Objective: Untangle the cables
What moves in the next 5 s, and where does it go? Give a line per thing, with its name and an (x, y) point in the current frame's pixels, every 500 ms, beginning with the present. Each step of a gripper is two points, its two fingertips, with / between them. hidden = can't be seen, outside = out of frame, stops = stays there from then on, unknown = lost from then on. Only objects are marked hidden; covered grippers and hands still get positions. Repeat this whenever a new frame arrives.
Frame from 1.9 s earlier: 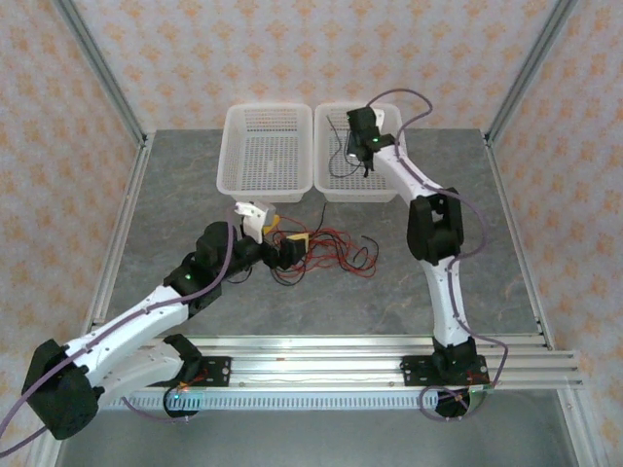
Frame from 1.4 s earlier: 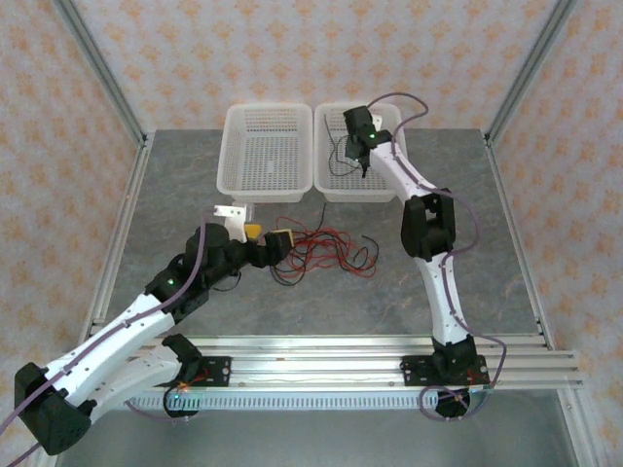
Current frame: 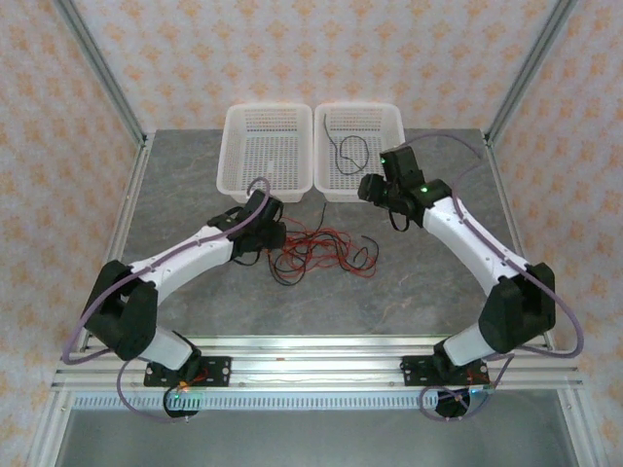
red cable: (310, 243) (310, 243) (310, 243) (310, 243) (307, 237) (303, 229) (297, 212) (288, 189) (272, 167) (245, 147) (218, 126)
black cable: (336, 243) (336, 243) (336, 243) (336, 243) (332, 245) (326, 248) (325, 250) (328, 252) (335, 253) (348, 252) (362, 251)
black cable: (301, 260) (301, 260) (301, 260) (301, 260) (298, 262) (293, 267) (292, 269) (295, 269) (302, 269) (316, 266) (331, 264)
tangle of red and black cables: (324, 252) (324, 252) (324, 252) (324, 252) (320, 253) (312, 256) (311, 257) (312, 258) (319, 257) (334, 254) (349, 251)
robot's left gripper: (265, 233)/(279, 233) (273, 237)/(286, 237) (277, 239)/(285, 238) (280, 240)/(280, 240) (299, 213)/(299, 213) (300, 193)/(300, 193) (288, 151)/(288, 151) (262, 106)/(262, 106) (245, 70)/(245, 70) (210, 33)/(210, 33) outside
robot's right gripper: (366, 188)/(384, 193) (368, 190)/(386, 196) (368, 191)/(386, 197) (369, 190)/(386, 195) (325, 216)/(340, 221) (315, 229)/(323, 235) (326, 251)/(330, 253) (331, 252)/(334, 255) (342, 252)/(345, 255) (372, 249)/(375, 252) (383, 249)/(387, 252)

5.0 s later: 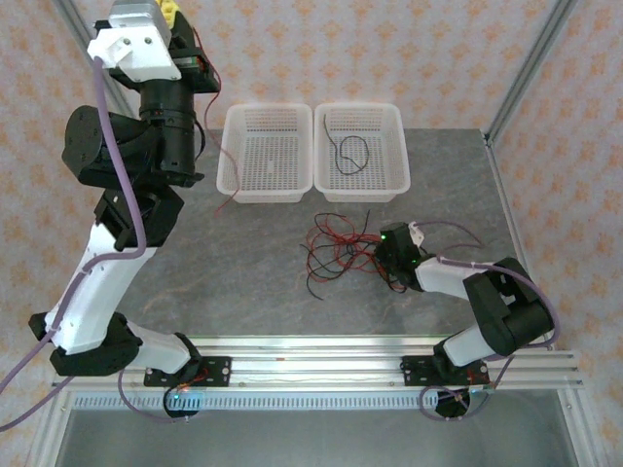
red cable: (218, 126) (253, 158) (270, 100) hidden (284, 74) (275, 131) (274, 149) (276, 157) (279, 161) (274, 160) (274, 160)
robot's left gripper: (164, 0)/(164, 0) outside outside outside outside (237, 38)/(237, 38) (242, 100)/(242, 100) (253, 116)/(253, 116) (256, 163)/(283, 160) (248, 135)/(279, 130) (249, 130)/(277, 125)
robot's right gripper: (383, 249)/(387, 252) (382, 253)/(390, 259) (389, 242)/(405, 254) (391, 243)/(408, 255) (385, 246)/(403, 256) (382, 252)/(400, 261) (382, 251)/(400, 261) (383, 250)/(400, 260) (380, 252)/(397, 261) (368, 245)/(386, 253) (369, 248)/(386, 256)

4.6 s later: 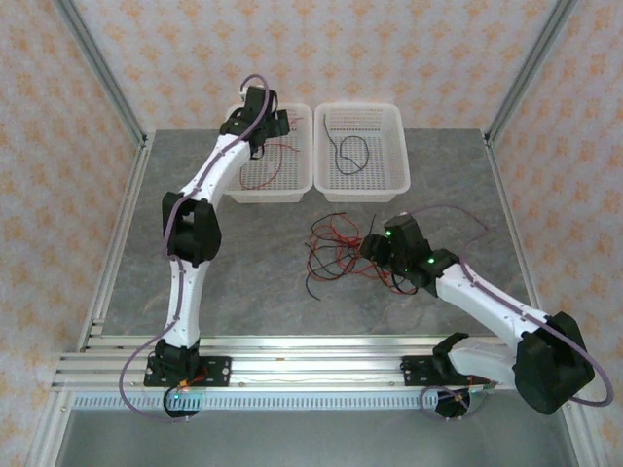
red cable: (273, 160) (275, 160) (277, 160) (277, 156) (278, 153) (279, 152) (281, 152) (282, 151) (277, 151) (268, 152) (264, 153)
robot's left gripper: (244, 126)/(276, 120) (255, 135)/(274, 131) (282, 152)/(282, 152) (289, 155)/(296, 153) (262, 151)/(270, 146) (266, 125)/(285, 122) (282, 132)/(301, 138) (286, 129)/(300, 134) (287, 133)/(290, 134) (269, 139)/(269, 139) (267, 136)/(268, 136)

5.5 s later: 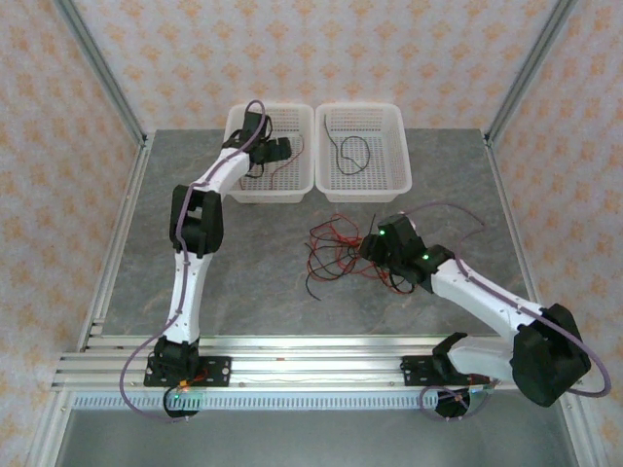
black cable: (366, 254) (366, 254) (366, 254) (366, 254) (365, 253) (357, 251) (332, 249) (308, 247) (308, 247) (308, 242) (325, 235)
black cable: (332, 264) (332, 264) (332, 264) (332, 264) (331, 264) (323, 263) (296, 260) (270, 257) (270, 257) (275, 254) (303, 261)
tangle of red and black cables: (353, 253) (353, 253) (354, 253) (355, 253) (356, 253) (348, 252) (323, 250) (297, 248) (297, 248) (302, 246) (327, 259)
robot's left gripper: (257, 153)/(283, 148) (237, 96)/(272, 89) (228, 162)/(253, 154) (231, 180)/(243, 176) (231, 180)/(243, 177) (229, 182)/(242, 178) (225, 186)/(242, 182) (222, 189)/(240, 185) (222, 190)/(240, 186) (230, 205)/(248, 202) (263, 219)/(282, 225)
robot's right gripper: (366, 247)/(384, 255) (369, 251)/(387, 258) (370, 260)/(386, 263) (372, 257)/(383, 257) (371, 254)/(379, 253) (353, 254)/(353, 254) (299, 247)/(302, 247) (329, 243)/(348, 247) (339, 263)/(352, 266) (341, 249)/(341, 249) (347, 201)/(347, 201)

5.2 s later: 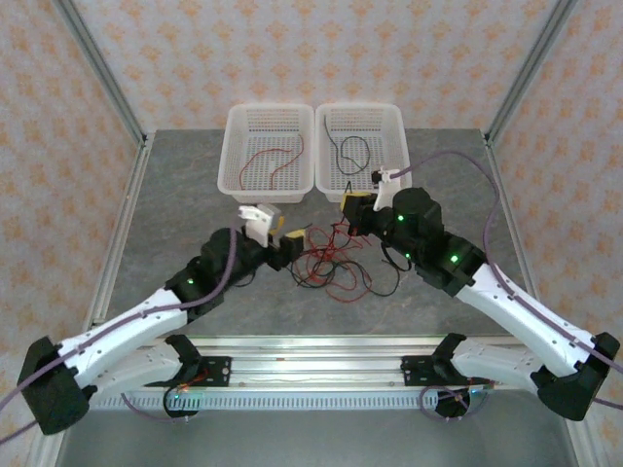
black cable: (334, 232) (337, 203) (338, 161) (339, 144) (341, 127) (343, 110) (339, 151) (338, 157) (338, 163) stops
robot's left gripper: (283, 219)/(303, 231) (307, 222)/(325, 235) (306, 218)/(324, 229) (306, 227)/(324, 237) (282, 219)/(311, 232) (263, 224)/(295, 237) (256, 222)/(288, 233) (250, 220)/(282, 227) (247, 219)/(278, 220) (253, 230)/(282, 229) (266, 250)/(288, 250)
robot's right gripper: (345, 196)/(345, 196) (352, 165)/(352, 165) (362, 119)/(362, 119) (375, 57)/(375, 57) outside (373, 32)/(373, 32) (355, 122)/(355, 122) (351, 169)/(351, 169) (348, 165)/(365, 166) (356, 153)/(383, 155) (359, 166)/(384, 169)

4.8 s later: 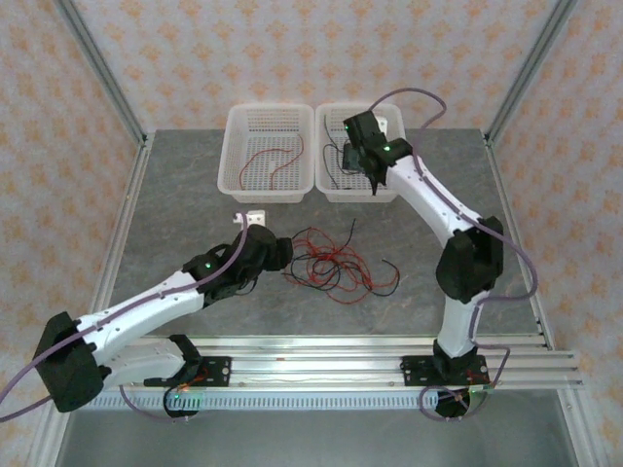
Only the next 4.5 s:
black cable: (320, 263) (320, 263) (320, 263) (320, 263) (320, 262) (321, 261) (323, 249) (327, 228) (328, 186) (327, 131)
robot's left gripper: (259, 243)/(285, 242) (282, 257)/(302, 258) (293, 261)/(309, 261) (303, 268)/(315, 268) (310, 266)/(318, 266) (314, 261)/(314, 261) (325, 228)/(325, 228) (325, 214)/(325, 214) (325, 156)/(325, 156) (311, 103)/(311, 103)
robot's right gripper: (355, 157)/(381, 159) (367, 182)/(391, 185) (373, 191)/(397, 195) (372, 192)/(396, 196) (373, 193)/(397, 196) (372, 196)/(396, 200) (346, 243)/(362, 250) (336, 250)/(345, 256) (346, 257)/(349, 258) (352, 259)/(352, 259)

